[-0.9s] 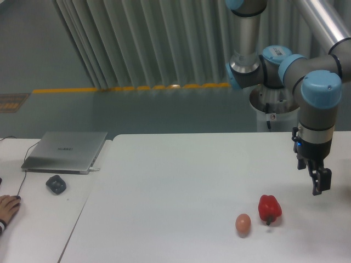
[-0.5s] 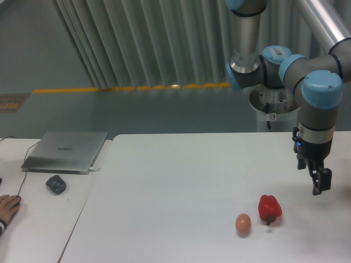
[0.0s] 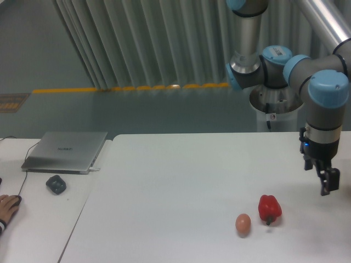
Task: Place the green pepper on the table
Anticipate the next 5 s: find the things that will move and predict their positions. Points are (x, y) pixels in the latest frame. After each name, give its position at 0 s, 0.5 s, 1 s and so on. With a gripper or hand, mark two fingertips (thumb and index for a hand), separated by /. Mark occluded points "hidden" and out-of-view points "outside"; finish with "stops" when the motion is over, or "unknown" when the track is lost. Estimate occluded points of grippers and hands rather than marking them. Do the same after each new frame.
human hand: (2, 198)/(13, 196) (2, 198)/(14, 197) (2, 198)/(15, 197) (1, 198)/(10, 195) (1, 198)/(8, 194) (1, 198)/(9, 195) (1, 198)/(11, 196) (1, 201)/(9, 199) (0, 205)/(5, 204) (0, 201)/(8, 197) (1, 199)/(11, 195)
gripper: (323, 193)/(307, 170) (345, 190)/(330, 167) outside outside outside outside outside outside outside outside outside

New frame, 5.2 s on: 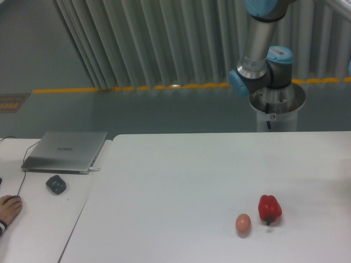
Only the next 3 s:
green bell pepper: hidden (344, 176) (321, 182) (307, 186) (301, 188) (298, 192) (297, 192)
gripper: outside outside (330, 182)/(322, 172) (316, 186)/(308, 176) (311, 191)/(300, 175) (317, 194)/(299, 170) (324, 197)/(306, 175)

